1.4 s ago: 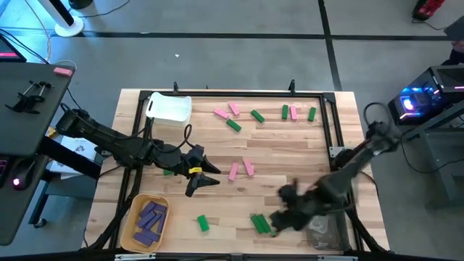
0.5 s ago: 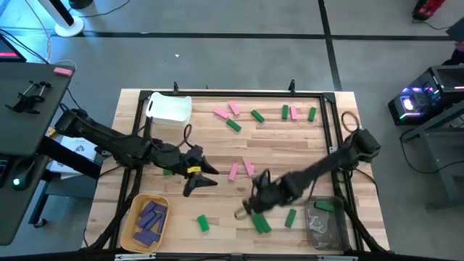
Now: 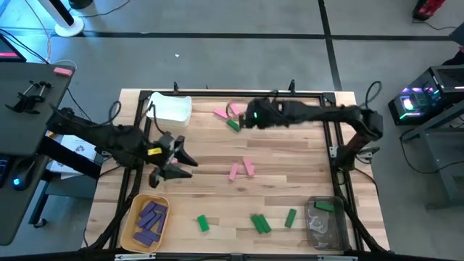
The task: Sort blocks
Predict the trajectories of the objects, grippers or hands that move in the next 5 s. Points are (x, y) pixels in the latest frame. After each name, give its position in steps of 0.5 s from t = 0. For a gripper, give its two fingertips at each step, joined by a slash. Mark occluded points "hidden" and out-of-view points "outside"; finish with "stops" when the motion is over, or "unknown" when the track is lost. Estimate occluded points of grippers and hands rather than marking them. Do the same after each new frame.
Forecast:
green block: hidden hidden hidden (259, 117) hidden hidden hidden hidden (328, 232) (328, 230) (328, 228)
robot's left gripper: (198, 166)/(193, 176) (197, 139)/(197, 149) (197, 119)/(200, 127) (200, 121)/(202, 129) (202, 126)/(202, 137) (202, 130)/(201, 141) (202, 124)/(202, 134) (202, 120)/(202, 129) (201, 114)/(202, 124) (201, 113)/(201, 123) (199, 105)/(200, 113)
robot's right gripper: (246, 123)/(254, 123) (256, 112)/(263, 111) (257, 119)/(263, 116) (264, 118)/(264, 118) (270, 123)/(270, 123) (312, 189)/(312, 189) (342, 223)/(342, 223) (338, 230)/(342, 225) (306, 233)/(309, 228) (299, 122)/(306, 123) (312, 117)/(312, 117)

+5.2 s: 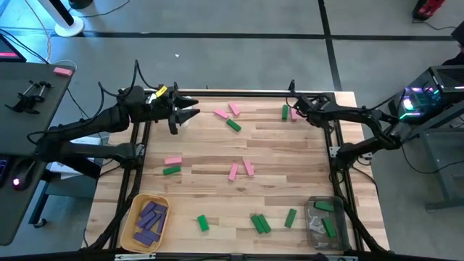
green block: hidden hidden hidden hidden (279, 162) (279, 162) (279, 162) (284, 169) (294, 181) (322, 213) (322, 231)
robot's left gripper: (199, 102)/(200, 110) (199, 102)/(200, 110) (199, 102)/(200, 110) (199, 109)/(200, 117) (200, 114)/(200, 123) (200, 113)/(200, 122) (200, 113)/(200, 121) (200, 114)/(200, 121) (201, 109)/(200, 117) (209, 107)/(208, 115) (208, 107)/(208, 116)
robot's right gripper: (315, 119)/(315, 119) (315, 114)/(315, 114) (306, 121)/(306, 121) (291, 146)/(291, 146) (272, 155)/(272, 155) (272, 158)/(279, 154) (273, 161)/(281, 156) (276, 164)/(277, 163) (294, 177)/(294, 177) (325, 218)/(325, 218) (328, 224)/(336, 220)

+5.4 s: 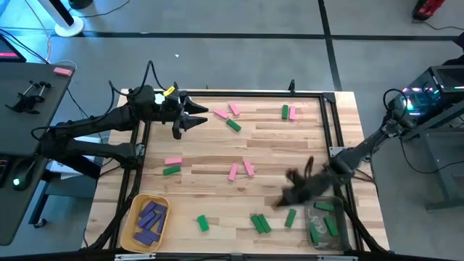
green block: (285, 112) hidden (285, 112) hidden hidden (281, 173) hidden (282, 174) (281, 175) (296, 193) (316, 215)
robot's left gripper: (209, 110)/(208, 119) (209, 110)/(208, 117) (208, 106)/(208, 111) (207, 103)/(208, 108) (207, 103)/(208, 108) (207, 103)/(208, 109) (207, 103)/(208, 109) (208, 108)/(208, 115) stops
robot's right gripper: (275, 208)/(281, 208) (293, 109)/(294, 109) (287, 111)/(287, 111) (282, 114)/(282, 114) (276, 151)/(276, 151) (279, 166)/(279, 166) (280, 176)/(282, 175) (278, 175)/(287, 173) (275, 176)/(284, 174) (278, 174)/(278, 174) (311, 211)/(311, 211)

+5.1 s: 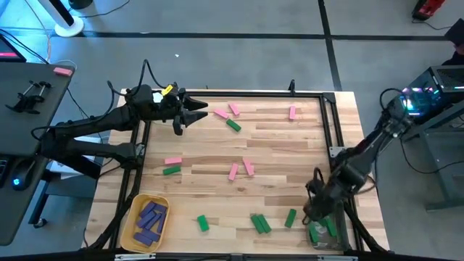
green block: (233, 125) (233, 125) (233, 125) (233, 125) (233, 125) (233, 125) (232, 134) (228, 157) (223, 179) (222, 181) (221, 183)
robot's left gripper: (208, 105)/(208, 113) (208, 105)/(208, 113) (219, 105)/(220, 112) (226, 113)/(228, 120) (233, 116)/(234, 124) (235, 123)/(235, 124) (234, 123)/(234, 123) (217, 151)/(217, 151) (220, 178)/(220, 178) (223, 173)/(223, 173) (225, 170)/(222, 178)
robot's right gripper: (318, 216)/(319, 216) (327, 223)/(334, 220) (302, 214)/(310, 209) (277, 152)/(284, 149) (276, 135)/(284, 132) (274, 130)/(282, 127) (272, 130)/(279, 127) (267, 136)/(274, 133) (265, 140)/(272, 138) (262, 143)/(268, 139) (262, 154)/(268, 149)

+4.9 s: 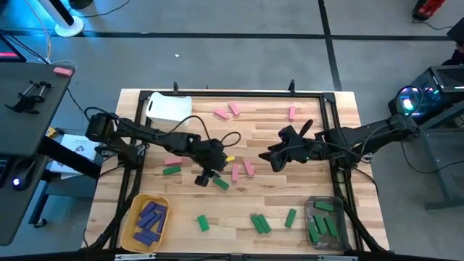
green block: (221, 183) (221, 183) (223, 182) hidden hidden hidden hidden (245, 152) (284, 200) hidden (317, 211)
robot's left gripper: (222, 171)/(220, 176) (220, 178)/(214, 187) (219, 176)/(218, 178) (218, 148)/(218, 150) (226, 145)/(226, 147) (228, 150)/(228, 153) (227, 150)/(227, 152) (213, 144)/(212, 155) (209, 140)/(211, 149) (216, 142)/(217, 151) (216, 144)/(216, 153)
robot's right gripper: (262, 153)/(267, 149) (263, 153)/(269, 149) (263, 153)/(269, 149) (255, 145)/(262, 145) (229, 153)/(235, 152) (227, 151)/(232, 151) (230, 151)/(230, 151) (239, 152)/(239, 152) (288, 197)/(288, 197) (329, 234)/(329, 234) (334, 232)/(341, 228)

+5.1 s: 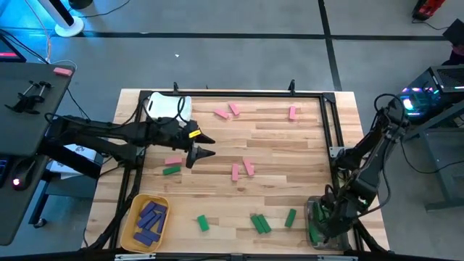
green block: (172, 170) (172, 170) (172, 170) (172, 170) hidden hidden hidden hidden hidden (249, 156) (292, 197)
robot's left gripper: (215, 143)/(216, 153) (189, 146)/(190, 156) (171, 161)/(174, 170) (168, 165)/(170, 175) (170, 173)/(171, 175) (214, 164)/(214, 167) (234, 160)/(234, 163) (237, 158)/(237, 161) (238, 158)/(238, 161) (229, 151)/(228, 159) (219, 151)/(220, 158)
robot's right gripper: (335, 235)/(342, 230) (297, 209)/(303, 208) (287, 198)/(293, 195) (284, 193)/(290, 190) (284, 193)/(290, 190) (264, 167)/(270, 168) (245, 159)/(251, 159) (241, 161)/(246, 161) (243, 158)/(243, 158) (252, 156)/(252, 156) (291, 187)/(291, 187)

